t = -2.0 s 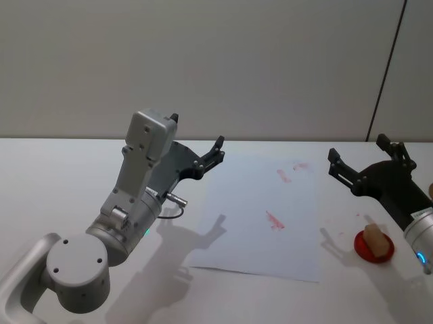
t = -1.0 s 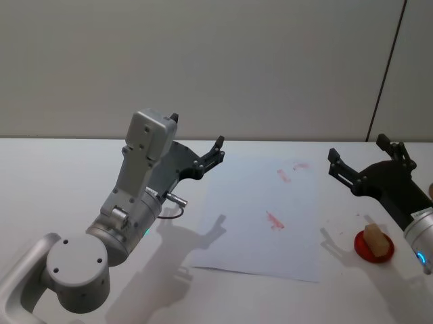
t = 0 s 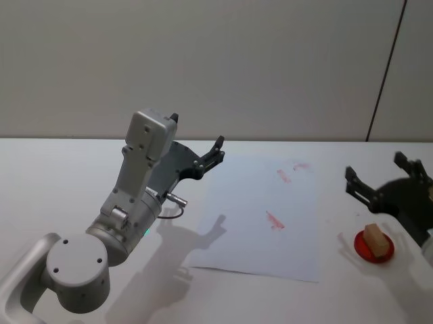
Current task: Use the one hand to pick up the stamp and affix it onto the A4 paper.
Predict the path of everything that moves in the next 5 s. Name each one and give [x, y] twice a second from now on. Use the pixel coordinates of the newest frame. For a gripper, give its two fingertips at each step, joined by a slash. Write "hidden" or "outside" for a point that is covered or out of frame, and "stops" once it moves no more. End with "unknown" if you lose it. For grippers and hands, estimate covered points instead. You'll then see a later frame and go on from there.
wooden stamp: [376, 241] [376, 241] [376, 241] [376, 241] [376, 241] [372, 244] [370, 239] [361, 211] [327, 195] [282, 216] [253, 243]
round red ink pad: [374, 246] [374, 246] [374, 246] [374, 246] [374, 246] [380, 251] [382, 253] stops
robot's right gripper: [347, 173]/[393, 159] [372, 217]/[418, 203] [366, 238]/[409, 224] [352, 248]/[393, 232] [350, 249]/[381, 236] [357, 247]/[371, 241] [359, 244]/[368, 240] [352, 213]/[362, 209] [316, 192]/[325, 187] [268, 217]/[275, 211] [241, 255]/[247, 247]

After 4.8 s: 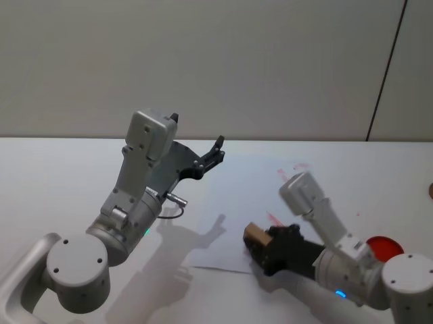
wooden stamp: [258, 239] [246, 250] [248, 234] [251, 218] [287, 206] [333, 194] [370, 194] [390, 214] [397, 231] [391, 237] [386, 241]
robot's right gripper: [247, 242]/[254, 235] [238, 259]/[245, 251] [240, 257]/[246, 250] [238, 228]/[245, 222] [256, 198]/[265, 192] [312, 187]/[321, 183] [360, 194]/[369, 190] [379, 218]/[389, 214] [389, 236]/[399, 232] [378, 240]/[388, 236] [377, 246]/[386, 242]

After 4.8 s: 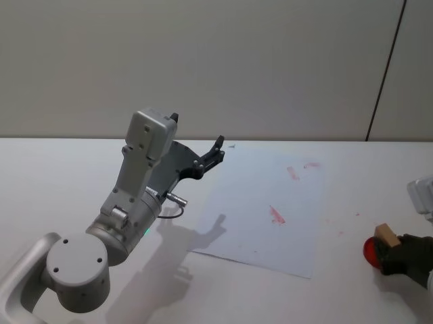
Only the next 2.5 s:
wooden stamp: [386, 240] [385, 243] [383, 245] [376, 247] stops
round red ink pad: [384, 253] [381, 253] [378, 254] [371, 255] stops
robot's right gripper: [375, 244]/[385, 240] [378, 247]/[387, 243] [371, 250]/[394, 240] [363, 254]/[403, 237] [363, 254]/[403, 237] [358, 245]/[399, 229]

